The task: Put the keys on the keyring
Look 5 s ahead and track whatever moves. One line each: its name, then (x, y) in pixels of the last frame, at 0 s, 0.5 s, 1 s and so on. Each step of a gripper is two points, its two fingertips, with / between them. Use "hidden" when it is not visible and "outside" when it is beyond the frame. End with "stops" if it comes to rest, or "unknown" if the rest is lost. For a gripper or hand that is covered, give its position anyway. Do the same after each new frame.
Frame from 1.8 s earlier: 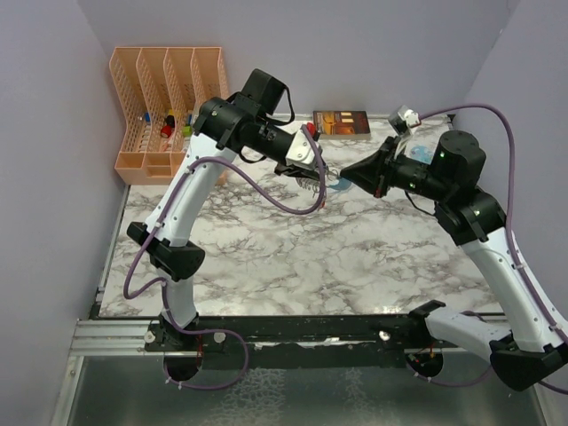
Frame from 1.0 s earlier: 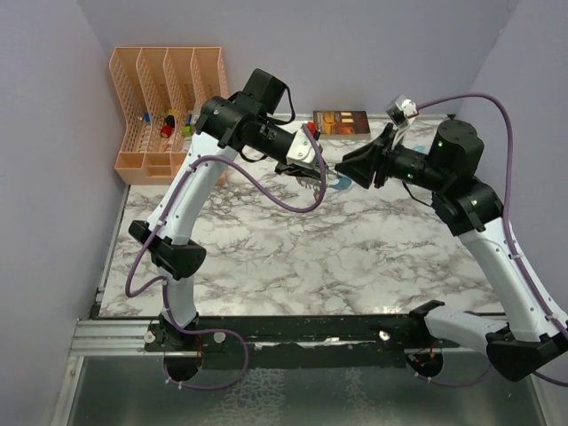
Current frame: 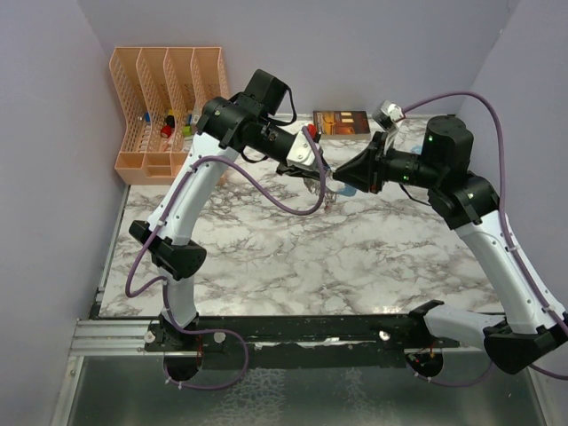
large metal keyring with blue handle: (328, 186) (325, 184) (322, 183) (325, 179) (330, 174) (336, 168) (337, 163) (331, 160) (327, 161) (323, 175) (318, 178)
key with red tag: (328, 203) (326, 205) (322, 206) (323, 203) (330, 198) (336, 192) (333, 185) (328, 185) (327, 186) (319, 197) hidden
robot's left gripper: (328, 171)/(325, 178) (328, 172)/(324, 179) (328, 171)/(324, 179) (329, 170)/(326, 178) (334, 162)/(331, 170) (339, 150)/(337, 158) (341, 142)/(341, 150) (341, 138)/(341, 145) (337, 143)/(337, 150) (333, 157)/(331, 165) (324, 162)/(320, 170)
robot's right gripper: (334, 173)/(336, 170) (337, 171)/(338, 169) (334, 172)/(335, 170) (338, 169)/(339, 168) (345, 163)/(346, 162) (352, 152)/(353, 151) (359, 140)/(360, 140) (351, 134)/(352, 134) (354, 131)/(361, 131) (349, 143)/(355, 141) (344, 149)/(349, 149)

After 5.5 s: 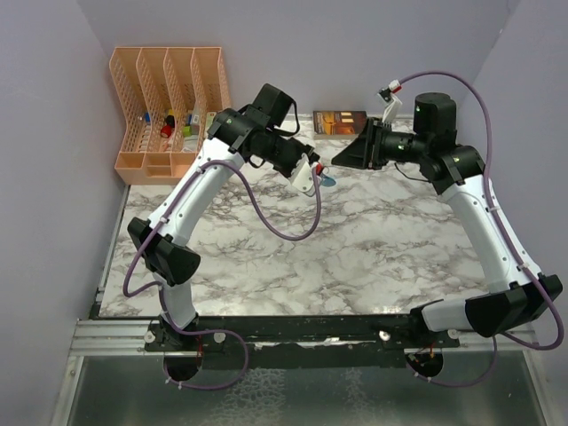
large metal keyring with blue handle: (313, 178) (317, 179) (320, 180) (325, 177) (335, 174) (337, 168) (338, 167) (328, 167) (335, 165) (331, 175) (313, 193)
key with red tag: hidden hidden hidden hidden (336, 193) (339, 188) (340, 187) (317, 189) (335, 183) (328, 196) (315, 213)
robot's left gripper: (319, 166)/(315, 173) (323, 167)/(319, 174) (325, 167)/(320, 174) (328, 163)/(324, 170) (335, 158)/(332, 165) (337, 149)/(336, 156) (337, 148)/(337, 156) (340, 146)/(340, 154) (341, 144)/(341, 152) (338, 151)/(338, 158) (317, 186)/(317, 192)
robot's right gripper: (333, 160)/(338, 160) (331, 169)/(335, 170) (331, 169)/(332, 169) (338, 166)/(339, 166) (347, 159)/(348, 159) (346, 151)/(347, 151) (349, 145)/(350, 145) (349, 142)/(350, 142) (349, 136)/(350, 136) (347, 137)/(370, 139) (361, 155)/(395, 161)

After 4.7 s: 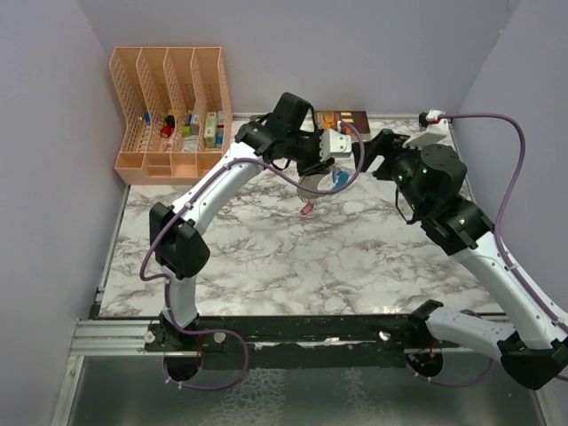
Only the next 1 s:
large metal keyring with blue handle: (321, 183) (308, 201) (300, 200)
key with red tag: (307, 208) (321, 217) (319, 217)
robot's left gripper: (329, 165)/(329, 172) (315, 183)/(316, 188) (292, 161)/(300, 180)
robot's right gripper: (354, 143)/(381, 147) (357, 163)/(391, 168) (364, 161)/(399, 168)

